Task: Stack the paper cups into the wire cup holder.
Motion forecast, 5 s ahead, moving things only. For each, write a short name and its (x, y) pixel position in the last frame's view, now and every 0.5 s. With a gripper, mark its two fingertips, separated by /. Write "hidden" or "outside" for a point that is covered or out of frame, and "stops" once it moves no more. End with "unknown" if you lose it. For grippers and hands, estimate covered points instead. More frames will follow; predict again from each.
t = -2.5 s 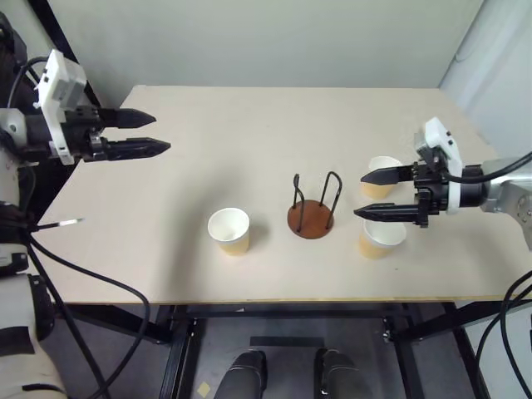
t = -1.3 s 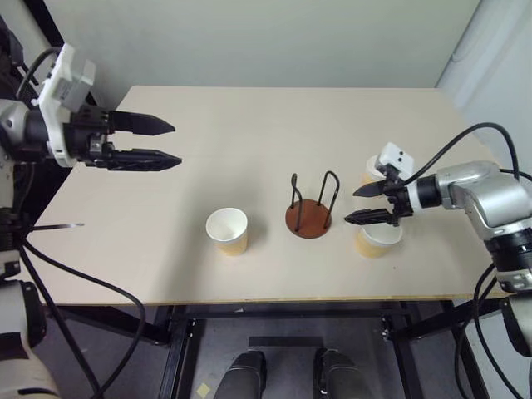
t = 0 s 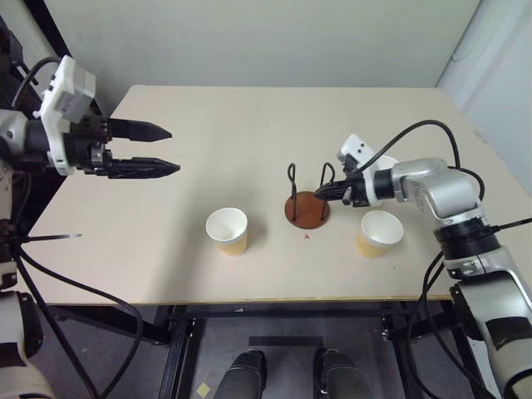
wire cup holder with wooden base: (309, 198) (321, 186) stops
yellow and white paper cup: (381, 177) (381, 177) hidden (381, 177) (381, 177) (381, 177) (381, 177) (381, 175) (384, 125) (322, 135) (331, 141)
right gripper: (317, 190)/(314, 195) (327, 180)/(325, 184) (329, 185)/(324, 201) (340, 177)/(330, 200) (352, 167)/(342, 191) (376, 160)/(367, 189) (373, 166)/(365, 196) (374, 173)/(371, 187) (386, 129)/(380, 138) (328, 139)/(321, 152) (337, 147)/(331, 159)

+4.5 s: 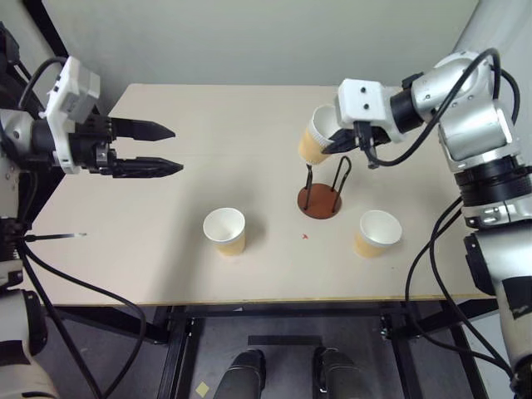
yellow and white paper cup: (322, 135) (331, 141) (330, 159) (322, 185) (322, 185) (325, 185) stops
yellow and white paper cup: (379, 233) (379, 233) (379, 233) (379, 233) (379, 233) (379, 232) (382, 218) (379, 151) (345, 125) (339, 152) (333, 166)
left gripper: (175, 136)/(184, 167) (175, 136)/(183, 168) (175, 136)/(183, 168) (185, 140)/(191, 172) (216, 154)/(215, 190) (218, 152)/(217, 189) (209, 149)/(210, 185) (198, 145)/(201, 180) (194, 143)/(198, 179) stops
right gripper: (328, 139)/(321, 152) (337, 147)/(331, 159) (332, 155)/(330, 171) (325, 148)/(332, 191) (364, 196)/(373, 239) (371, 226)/(381, 261) (382, 223)/(384, 238) (381, 157)/(378, 169) (351, 132)/(346, 145) (346, 158)/(342, 168) (340, 170)/(336, 180)

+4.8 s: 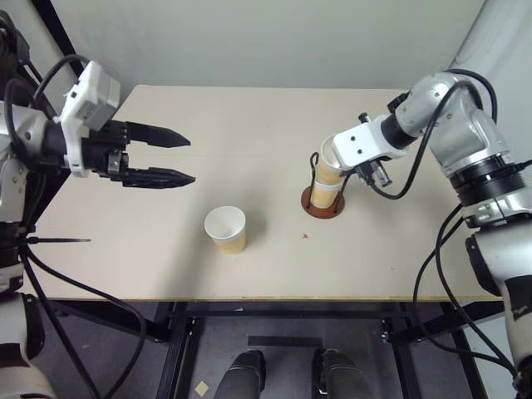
wire cup holder with wooden base: (327, 188) (327, 188) (327, 188) (327, 188) (327, 188) (327, 188) (327, 188) (327, 188) (330, 188) (335, 188) (341, 188)
yellow and white paper cup: (327, 185) (327, 185) (327, 185) (327, 185) (327, 185) (327, 185) (327, 185) (327, 185) (330, 185) (336, 186) (342, 186)
yellow and white paper cup: (335, 160) (331, 175) (330, 180) (330, 180) (330, 180) (330, 180) (330, 180) (330, 180) (333, 180) (338, 180) (344, 179)
yellow and white paper cup: (227, 230) (227, 230) (227, 230) (227, 230) (227, 230) (227, 230) (227, 230) (226, 222) (228, 179) (254, 126) (294, 114)
left gripper: (190, 144)/(195, 179) (192, 145)/(196, 181) (199, 178)/(197, 216) (205, 194)/(197, 232) (212, 209)/(198, 247) (210, 220)/(197, 255) (219, 224)/(205, 257) (224, 221)/(217, 242) (223, 182)/(225, 195) (246, 130)/(252, 145) (284, 115)/(291, 133)
right gripper: (343, 165)/(339, 175) (335, 178)/(332, 189) (303, 131)/(305, 174) (321, 133)/(323, 174) (339, 136)/(342, 175) (342, 140)/(346, 181) (343, 139)/(347, 180) (343, 139)/(347, 181) (346, 143)/(350, 182) (345, 157)/(347, 192) (358, 164)/(357, 198)

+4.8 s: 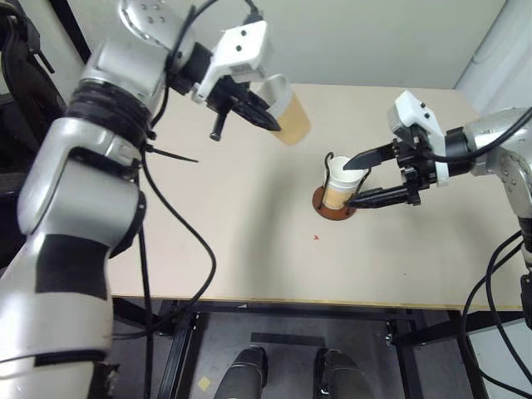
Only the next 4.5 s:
yellow and white paper cup: (283, 110) (310, 119) (335, 126) (345, 131) (347, 137) (349, 147) (349, 159) (346, 169) (340, 169) (340, 169)
left gripper: (274, 111)/(281, 130) (301, 122)/(305, 139) (327, 129)/(329, 145) (339, 136)/(339, 151) (343, 143)/(342, 157) (348, 147)/(338, 170) (356, 139)/(344, 173) (340, 116)/(343, 154) (228, 110)/(239, 139) (148, 116)/(167, 138)
right gripper: (343, 168)/(345, 204) (382, 158)/(374, 190) (411, 146)/(395, 178) (410, 141)/(393, 177) (413, 146)/(395, 181) (416, 146)/(397, 182) (418, 142)/(398, 178) (415, 137)/(396, 172) (409, 141)/(393, 171) (407, 145)/(393, 173)

